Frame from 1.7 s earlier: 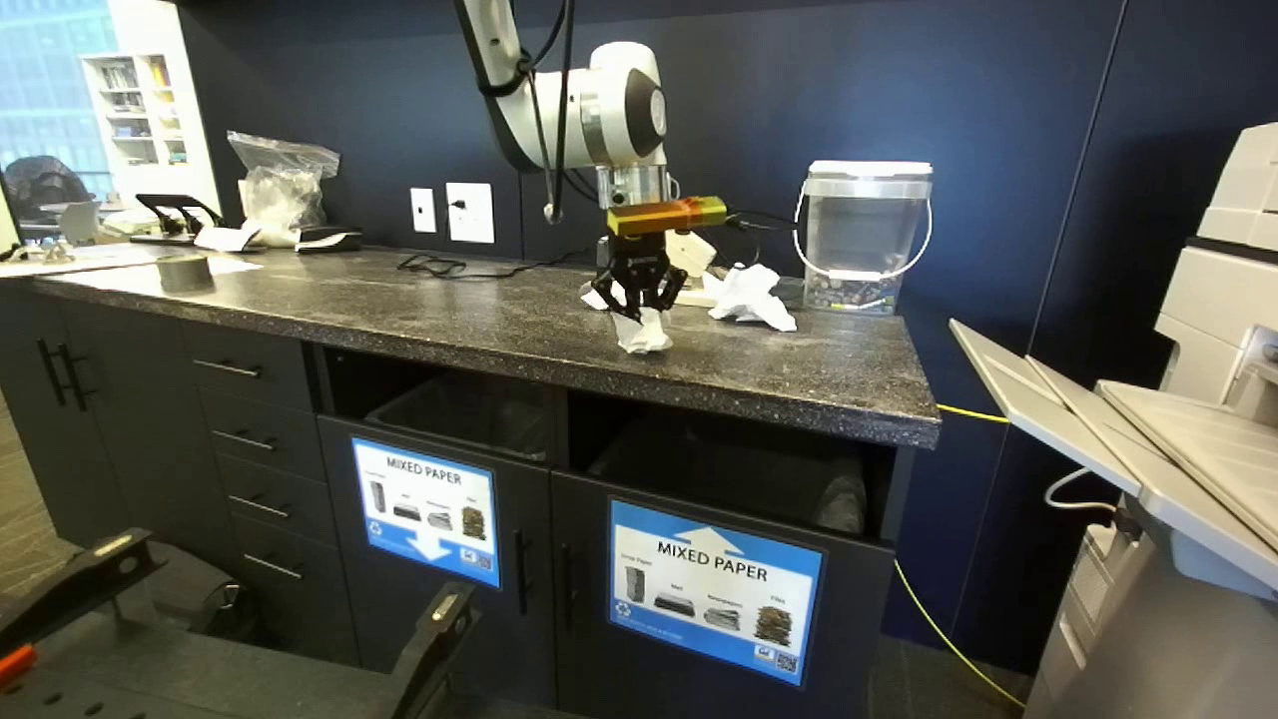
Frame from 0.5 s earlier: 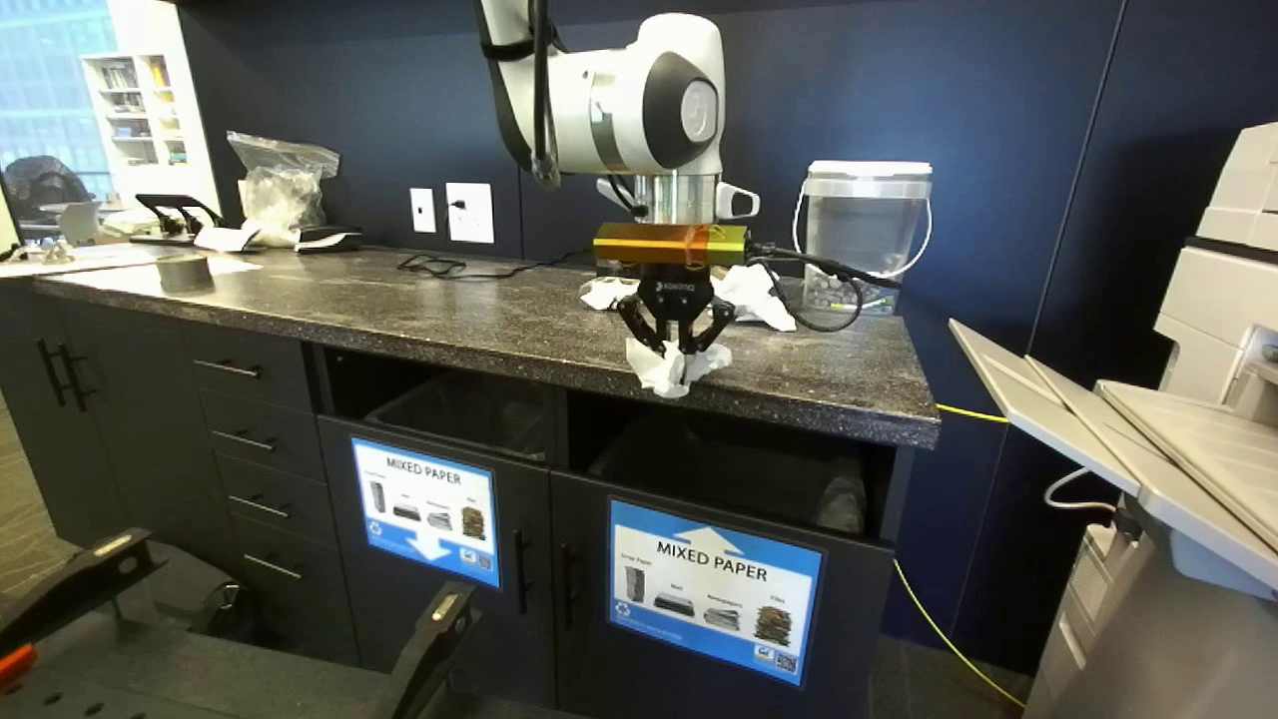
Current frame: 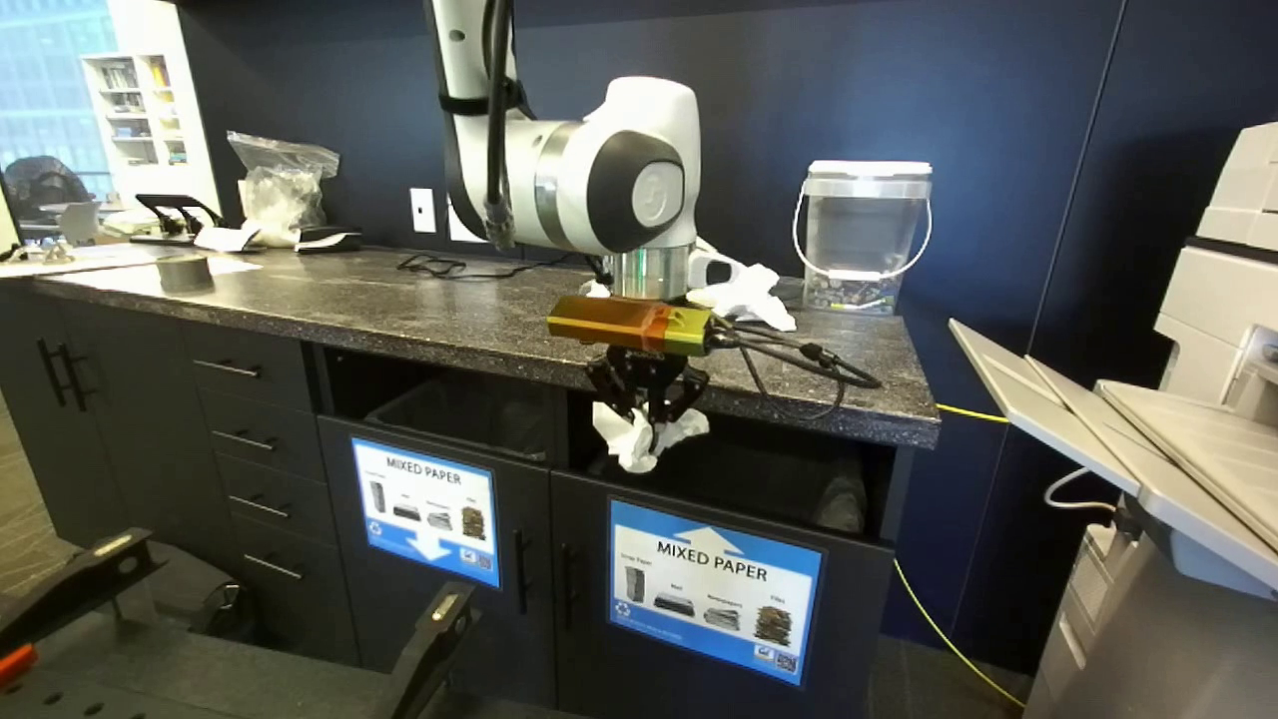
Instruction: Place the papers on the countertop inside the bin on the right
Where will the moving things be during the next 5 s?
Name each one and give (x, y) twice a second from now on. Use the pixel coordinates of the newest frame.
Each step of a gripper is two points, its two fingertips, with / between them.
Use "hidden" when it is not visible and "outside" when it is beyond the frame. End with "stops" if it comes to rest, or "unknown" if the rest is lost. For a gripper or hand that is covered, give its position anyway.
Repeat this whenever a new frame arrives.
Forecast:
crumpled white paper: (645, 433) (648, 470) (651, 497) hidden hidden hidden (687, 477) hidden hidden hidden hidden
gripper: (651, 445)/(641, 443) (649, 475)/(639, 473) (674, 481)/(665, 479) (694, 466)/(685, 463) (695, 471)/(687, 468) (696, 464)/(688, 461) (697, 464)/(690, 461) (705, 472)/(687, 464) (723, 479)/(675, 459) (721, 475)/(668, 453) (719, 473)/(663, 452)

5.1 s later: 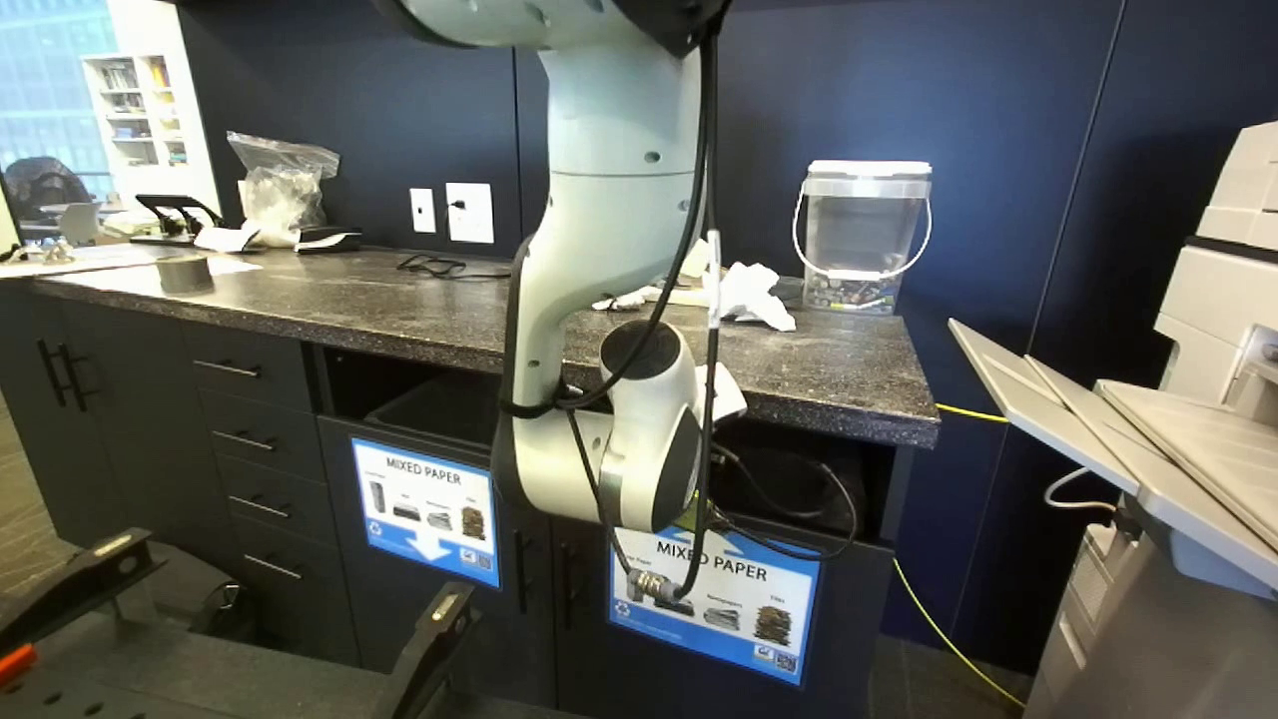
gripper: (709, 477)/(652, 458) (684, 505)/(619, 488) (694, 445)/(621, 436) (659, 331)/(588, 326) (628, 283)/(566, 279) (643, 292)/(586, 290) (656, 297)/(604, 292) (660, 291)/(611, 283) (650, 293)/(602, 283) (644, 299)/(598, 290) (646, 302)/(600, 293)

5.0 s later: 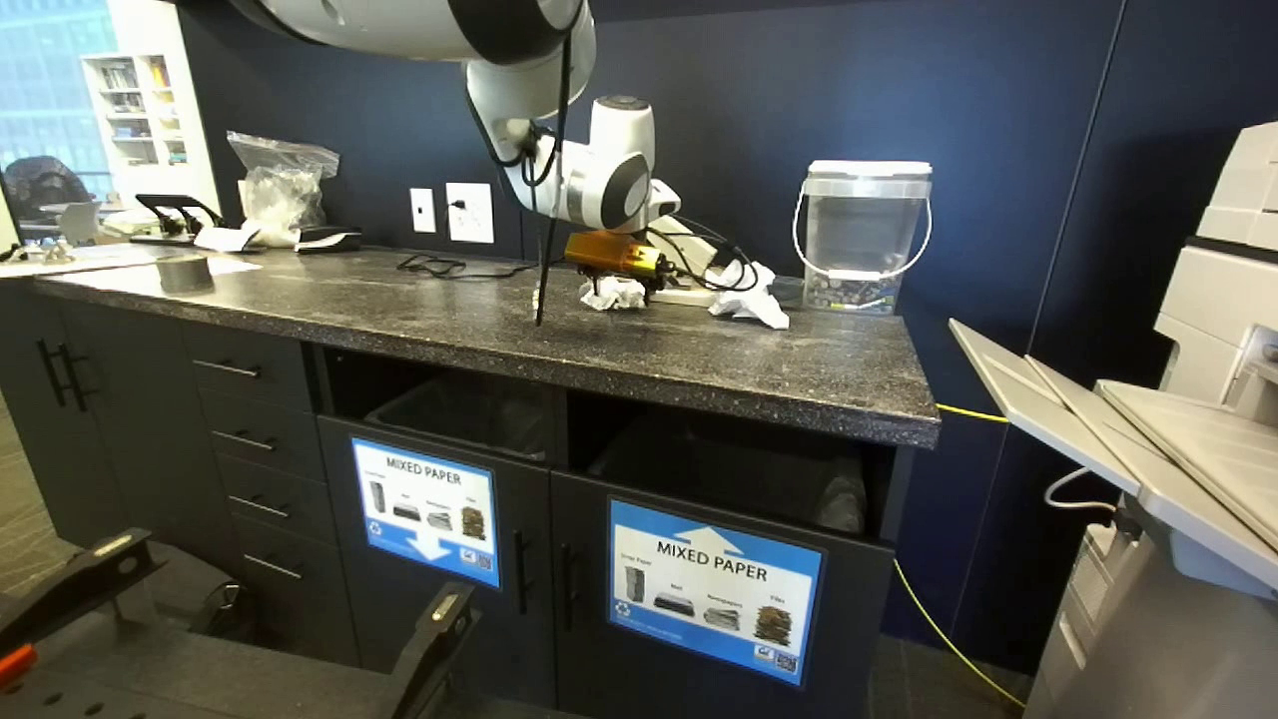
small crumpled white paper: (613, 294) (607, 294) (606, 292) (613, 298) (640, 304) (660, 313) (664, 324) (658, 342) (627, 370) (588, 417) (577, 453)
gripper: (646, 302)/(600, 293) (635, 303)/(614, 300) (627, 301)/(619, 300) (634, 303)/(627, 305) (661, 308)/(654, 311) (681, 318)/(674, 320) (686, 332)/(677, 333) (687, 352)/(677, 353) (653, 381)/(642, 381) (605, 428)/(594, 427) (608, 467)/(598, 465)

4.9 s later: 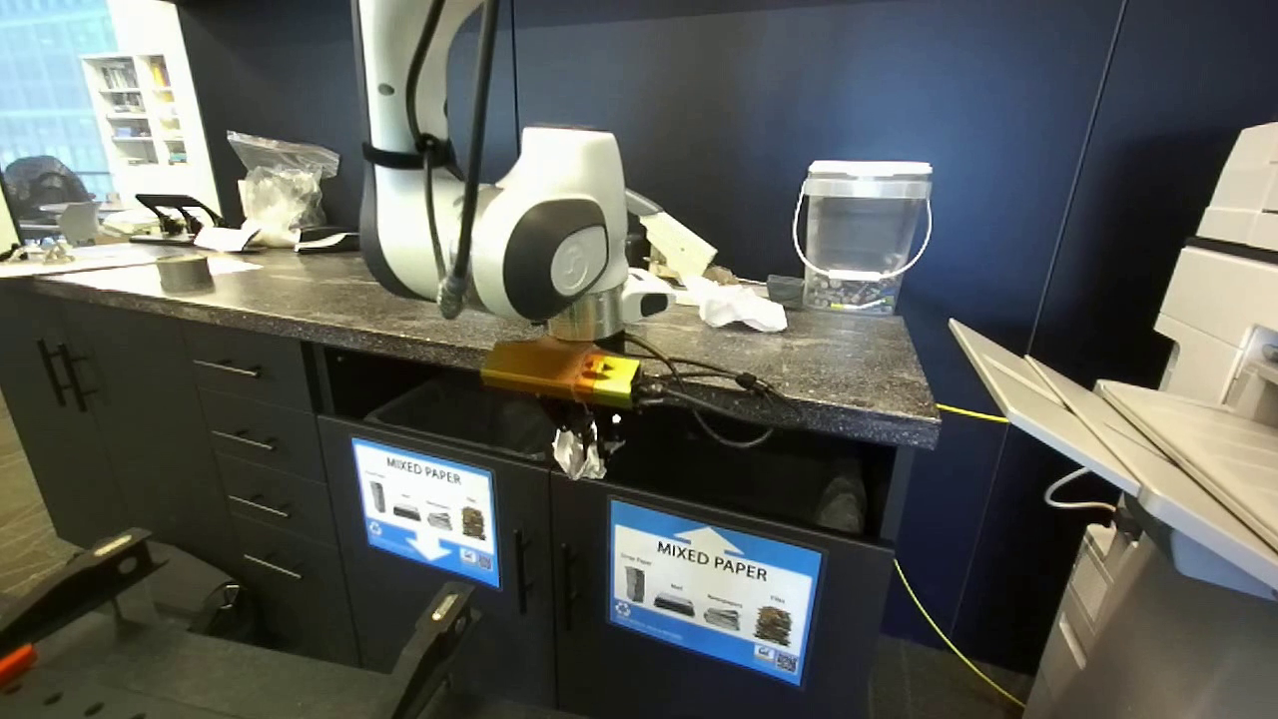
small crumpled white paper: (577, 453) hidden hidden (639, 475) hidden hidden hidden hidden hidden hidden hidden
gripper: (602, 458)/(591, 457) (625, 483)/(616, 480) (647, 476)/(639, 472) (660, 475)/(653, 471) (673, 471)/(666, 467) (676, 480)/(669, 476) (690, 481)/(666, 467) (703, 483)/(654, 458) (694, 466)/(640, 453) (661, 470)/(601, 463) (655, 452)/(585, 452)

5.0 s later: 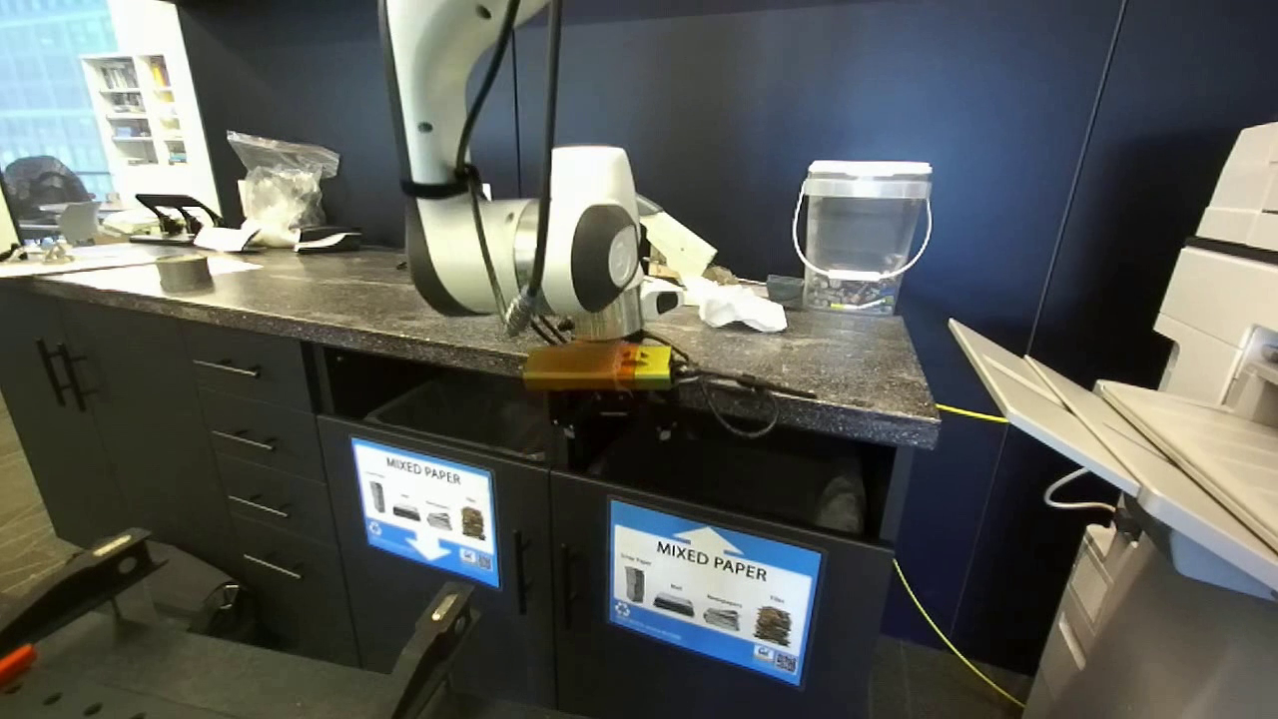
gripper: (655, 452)/(585, 452) (677, 333)/(605, 339) (717, 260)/(650, 269) (749, 269)/(687, 276) (774, 278)/(715, 281) (773, 290)/(717, 288) (766, 306)/(711, 305) (762, 311)/(708, 310) (758, 316)/(708, 315) (740, 322)/(719, 322) (738, 326)/(732, 327)

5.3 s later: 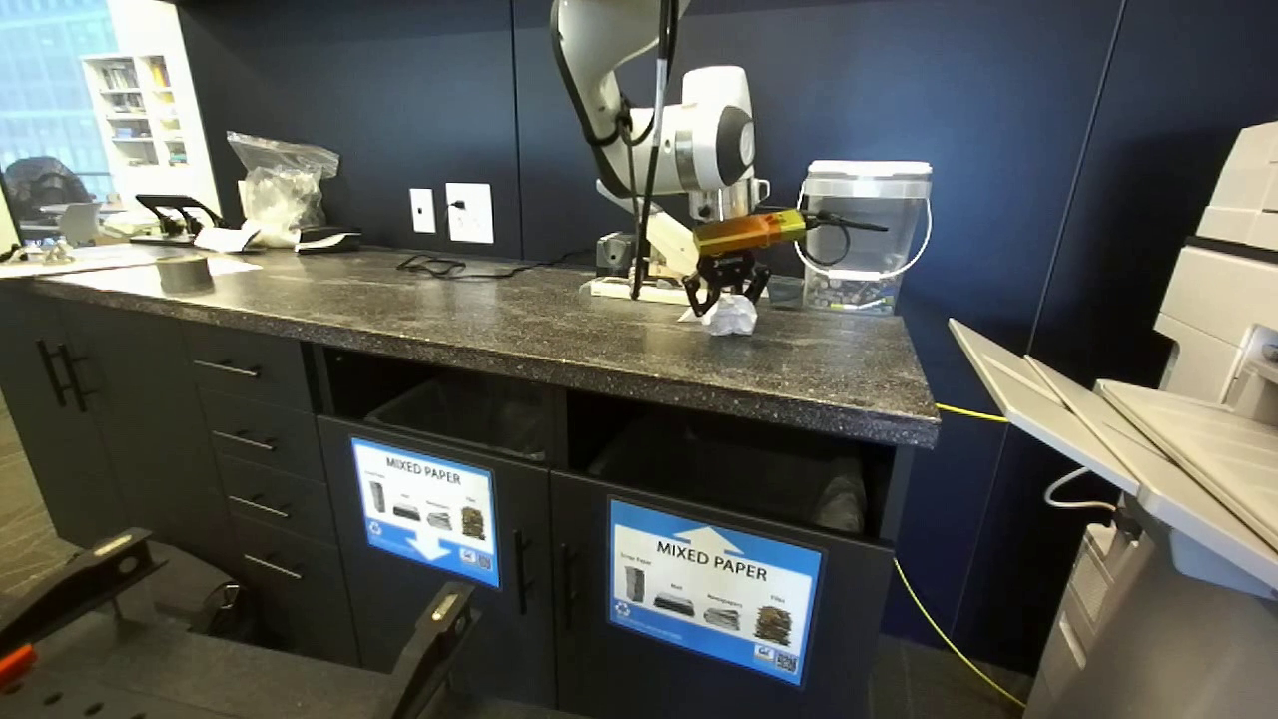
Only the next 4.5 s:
large crumpled white paper: (725, 314) (706, 323) (687, 339) (662, 366) (627, 413) (606, 465) (614, 479) (633, 475) (652, 472) (655, 475)
gripper: (735, 329)/(729, 331) (718, 340)/(711, 342) (700, 359)/(692, 359) (679, 383)/(670, 383) (644, 434)/(635, 433) (619, 476)/(611, 474) (647, 487)/(640, 485) (666, 469)/(660, 467) (671, 465)/(665, 463) (678, 466)/(672, 463)

